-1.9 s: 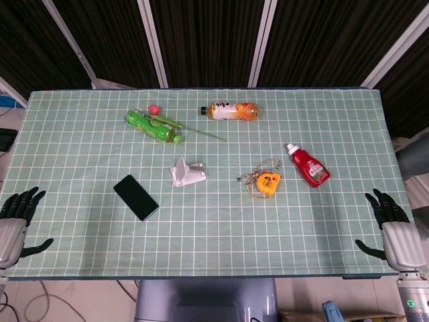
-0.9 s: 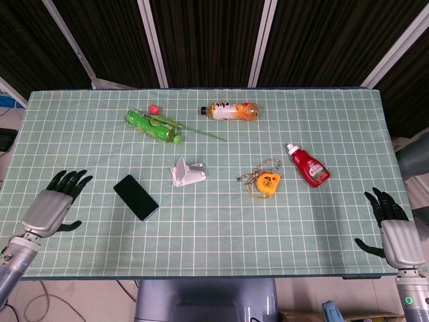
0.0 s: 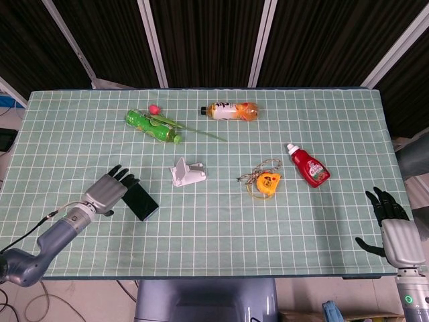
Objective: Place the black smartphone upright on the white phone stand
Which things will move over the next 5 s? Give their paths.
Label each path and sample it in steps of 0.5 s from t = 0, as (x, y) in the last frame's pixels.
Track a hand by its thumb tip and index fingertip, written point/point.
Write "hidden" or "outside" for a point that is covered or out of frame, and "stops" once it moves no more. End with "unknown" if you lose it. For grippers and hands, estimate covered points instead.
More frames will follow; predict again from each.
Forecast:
black smartphone: (136, 198) (136, 198) (136, 198) (136, 199) (135, 200) (135, 201) (135, 197) (140, 180) (153, 166) (167, 161) (176, 162)
left robot hand: (112, 213)/(139, 180) (120, 213)/(145, 184) (125, 213)/(148, 187) (126, 212)/(148, 188) (127, 212)/(147, 189) (127, 212)/(147, 190) (128, 209)/(148, 185) (138, 194)/(149, 168) (155, 180)/(154, 153) (171, 175)/(165, 149) (180, 176)/(175, 153)

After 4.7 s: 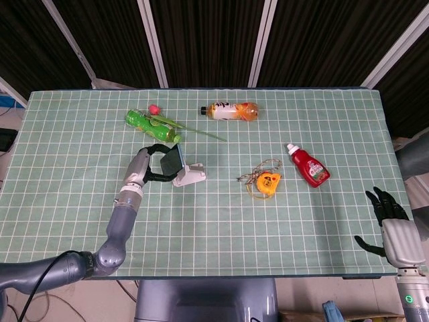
black smartphone: (172, 161) (178, 163) (180, 162) (179, 163) stops
left robot hand: (176, 175)/(170, 150) (182, 176)/(177, 154) (184, 176)/(178, 154) (183, 176)/(178, 154) (183, 177)/(178, 155) (181, 177)/(177, 156) (181, 177)/(177, 156) (179, 176)/(175, 154) (178, 176)/(171, 146) (171, 178)/(162, 142) (139, 193)/(133, 151)

